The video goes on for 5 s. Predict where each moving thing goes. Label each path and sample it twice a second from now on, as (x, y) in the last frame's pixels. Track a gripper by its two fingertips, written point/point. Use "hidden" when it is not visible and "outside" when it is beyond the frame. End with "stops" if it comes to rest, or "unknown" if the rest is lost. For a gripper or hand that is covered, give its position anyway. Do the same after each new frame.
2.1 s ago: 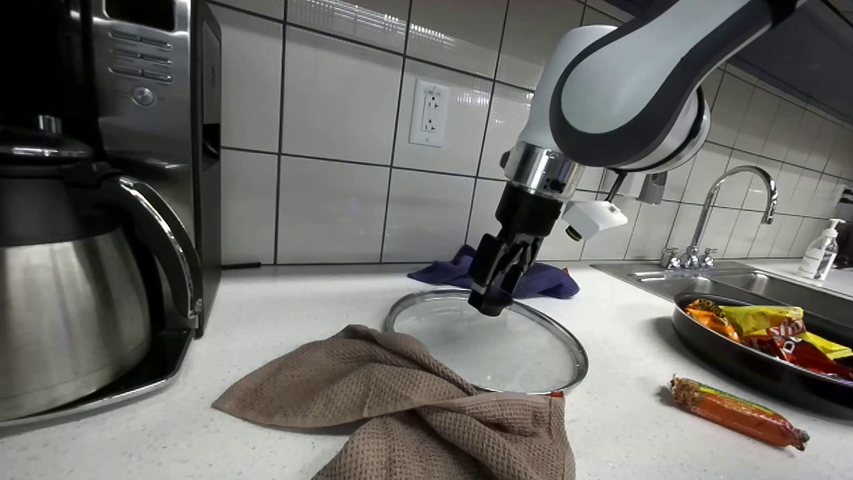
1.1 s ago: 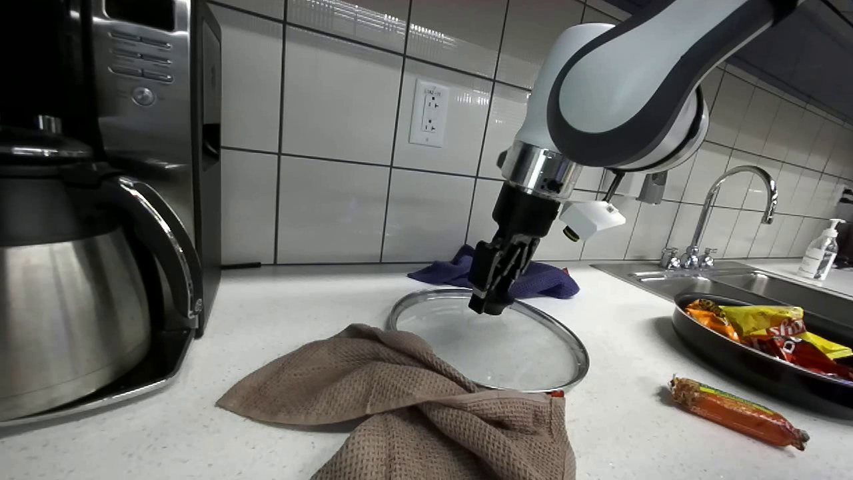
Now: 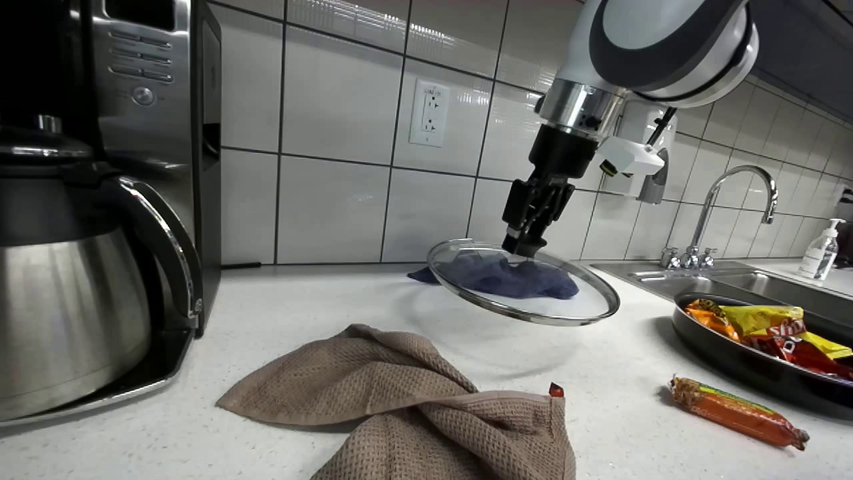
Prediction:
glass pan lid: (522, 281) (574, 272) (627, 278) (690, 285) (750, 292) (782, 298) (805, 303) (816, 307) (806, 311) (796, 315) (786, 318)
gripper: (528, 244)/(510, 251) (573, 237)/(556, 242) (626, 244)/(607, 247) (689, 252)/(665, 253) (754, 259)/(724, 259) (800, 268)/(765, 269) (824, 273)/(786, 273) (839, 277)/(799, 276) (825, 283)/(786, 282) (817, 290)/(779, 288) (804, 293)/(767, 291)

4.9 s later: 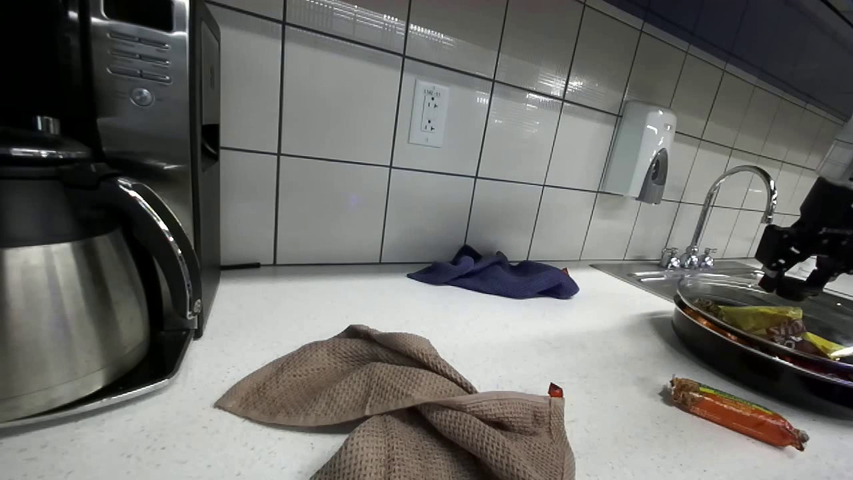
glass pan lid: (786, 317) (784, 322) (781, 327) stops
gripper: (805, 291)/(768, 289) (802, 300)/(765, 298) (801, 301)/(764, 298) (800, 303)/(762, 299) (800, 298)/(751, 293) (792, 287)/(739, 282) (759, 269)/(711, 266) (755, 262)/(709, 261) (759, 267)/(716, 269) (765, 248)/(725, 253) (770, 237)/(732, 243)

